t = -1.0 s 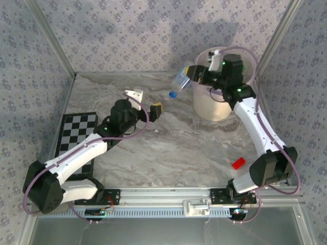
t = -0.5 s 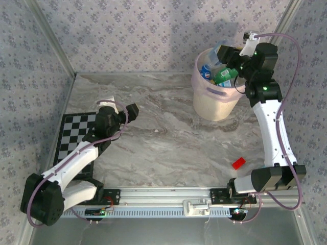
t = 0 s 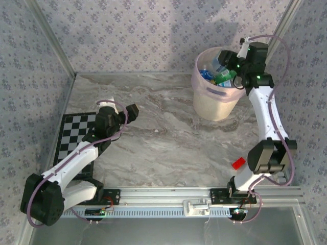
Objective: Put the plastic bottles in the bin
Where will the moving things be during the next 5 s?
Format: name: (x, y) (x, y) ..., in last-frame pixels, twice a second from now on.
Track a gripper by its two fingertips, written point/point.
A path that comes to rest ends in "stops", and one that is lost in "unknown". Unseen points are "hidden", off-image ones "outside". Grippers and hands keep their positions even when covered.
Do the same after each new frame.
clear plastic bottle with blue cap: (219, 61) (217, 68) (215, 70) stops
robot's left gripper: (119, 111)/(134, 106) (117, 111)/(132, 106) (117, 111)/(132, 106) (112, 112)/(127, 106) (94, 116)/(111, 107) (89, 119)/(106, 111) (83, 123)/(101, 116) (83, 124)/(101, 120) (89, 118)/(106, 115) (90, 121)/(108, 118) (90, 120)/(108, 118)
robot's right gripper: (222, 54)/(231, 57) (226, 52)/(238, 57) (217, 48)/(228, 52) (207, 54)/(217, 59) (215, 72)/(231, 75) (215, 117)/(234, 121) (217, 122)/(235, 126) (220, 117)/(238, 118) stops

